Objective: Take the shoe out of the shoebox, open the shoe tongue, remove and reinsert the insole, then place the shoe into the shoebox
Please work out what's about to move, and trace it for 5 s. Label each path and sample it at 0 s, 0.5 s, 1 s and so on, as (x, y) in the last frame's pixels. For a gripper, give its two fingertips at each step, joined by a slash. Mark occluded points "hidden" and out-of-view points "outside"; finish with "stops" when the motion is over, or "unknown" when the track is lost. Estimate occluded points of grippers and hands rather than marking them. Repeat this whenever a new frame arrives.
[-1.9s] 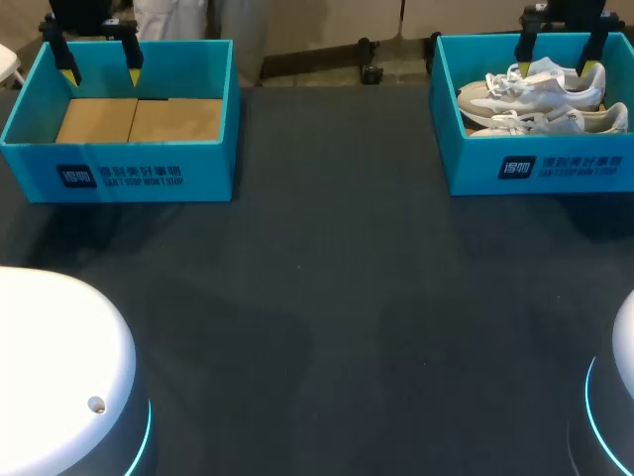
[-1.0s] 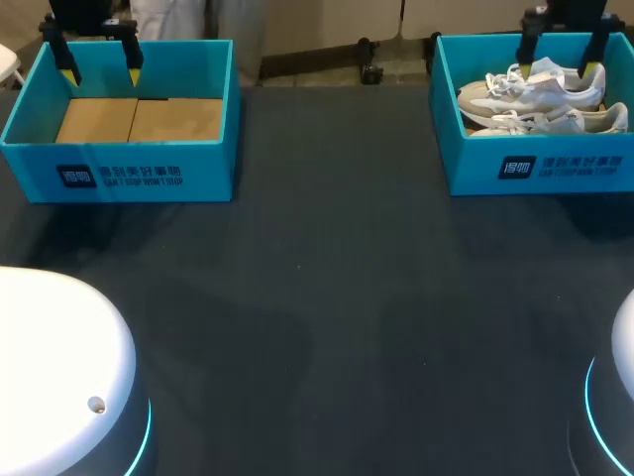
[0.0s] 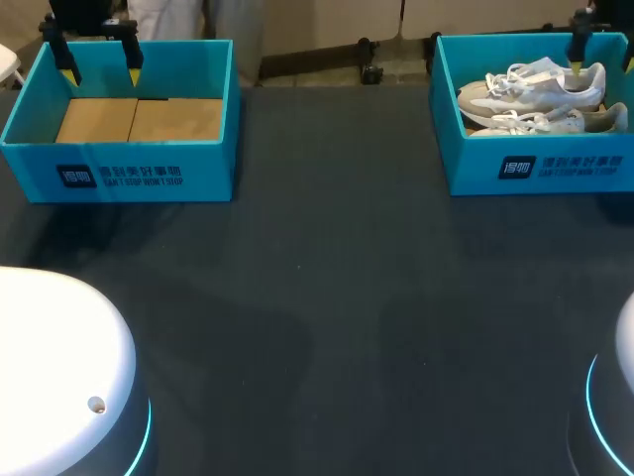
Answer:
white sneaker: (545, 132) (545, 132) (545, 132) (545, 132) (545, 132) (545, 132) (545, 132) (546, 130) (550, 117) (562, 88) (569, 51)
robot's right gripper: (577, 76)/(622, 71) (589, 96)/outside (592, 108)/outside (595, 116)/outside (602, 122)/outside (599, 127)/(632, 125) (598, 136)/(631, 136) (606, 144)/(620, 145) (613, 134)/(621, 134) (632, 97)/outside outside

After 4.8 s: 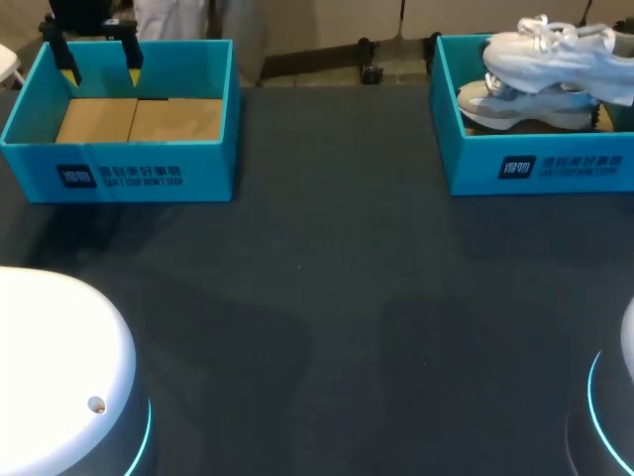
white sneaker: (573, 63) (564, 31) (537, 42) (506, 64) (491, 90) (442, 161) (411, 206) (388, 248) (364, 281) (344, 305) (338, 311)
robot's right gripper: outside outside (615, 49)/(625, 50) (591, 81)/(603, 81) (588, 92)/(599, 92) (537, 184)/(548, 185) (505, 223)/(516, 225) (487, 254)/(498, 255) (450, 304)/(460, 306) (435, 313)/(445, 315) (430, 317)/(440, 317)

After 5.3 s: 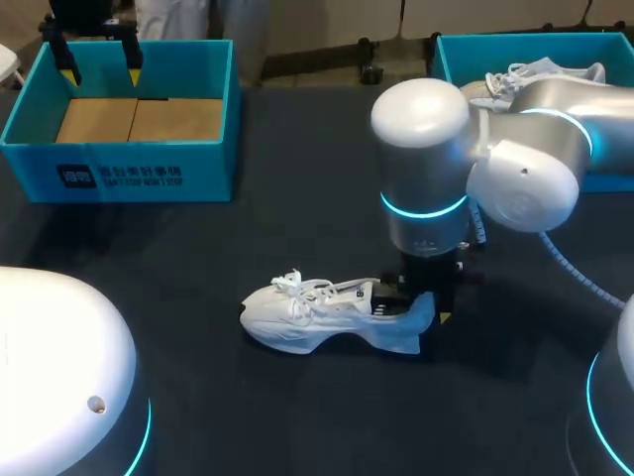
robot's right gripper: (429, 319)/(439, 319) (423, 322)/(436, 323) (400, 304)/(454, 306) (415, 276)/(467, 270) (436, 284)/(471, 266) (482, 273)/(496, 252) (492, 278)/(481, 250) (493, 285)/(475, 250) (515, 328)/(501, 281) (511, 336)/(502, 288) (497, 353)/(495, 305)

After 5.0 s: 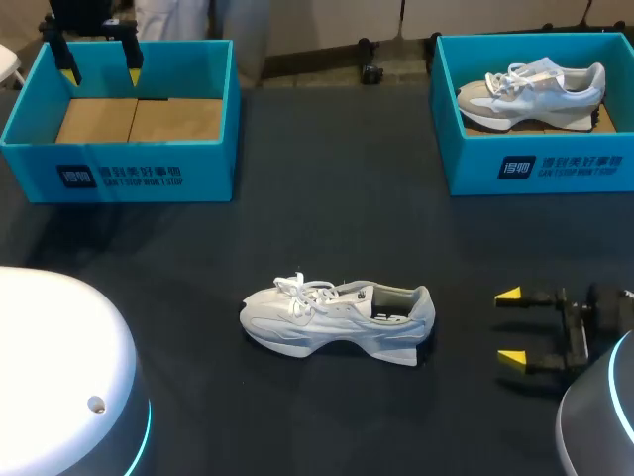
robot's right gripper: (497, 353)/(495, 305) (472, 360)/(471, 312) (449, 369)/(450, 319) (428, 359)/(430, 310) (419, 357)/(421, 308) (404, 353)/(405, 305) (392, 353)/(393, 306) (387, 350)/(390, 304) (384, 344)/(385, 304) (383, 337)/(380, 299) (384, 337)/(381, 299)

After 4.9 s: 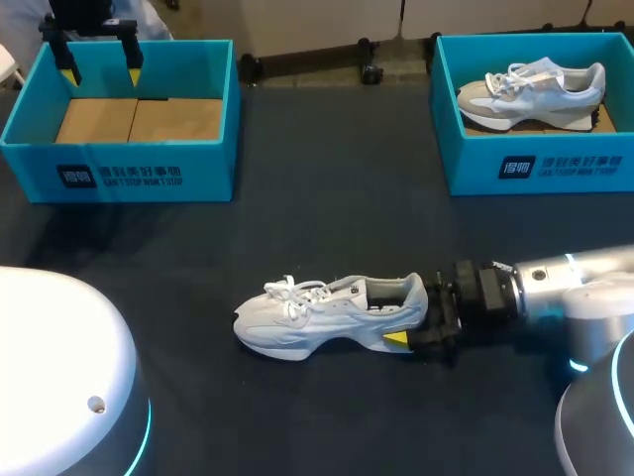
robot's left gripper: (81, 82)/(133, 82) (105, 97)/(158, 93) (173, 136)/(228, 133) (214, 152)/(270, 153) (237, 159)/(293, 158) (299, 206)/(355, 207) (314, 216)/(371, 219) (331, 256)/(387, 262) (328, 285)/(381, 296) (324, 289)/(366, 301) (334, 292)/(352, 299)

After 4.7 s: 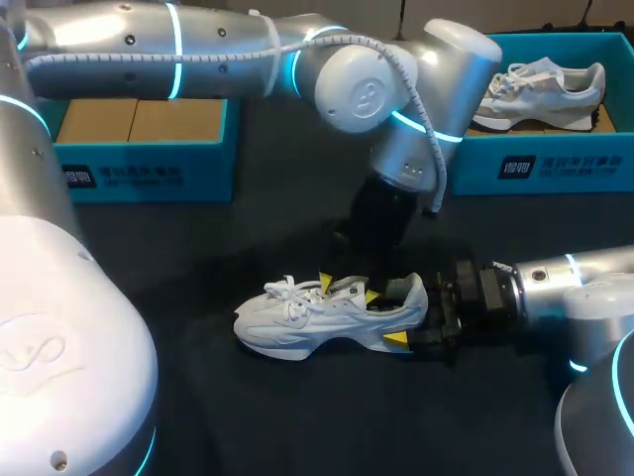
robot's left gripper: (324, 291)/(358, 303) (342, 291)/(350, 294) (336, 283)/(338, 283) (288, 288)/(290, 288) (261, 295)/(263, 296) (249, 304)/(252, 304) (236, 300)/(259, 298) (237, 256)/(282, 265) (274, 203)/(288, 215) (322, 215)/(322, 216) (340, 240)/(340, 240)

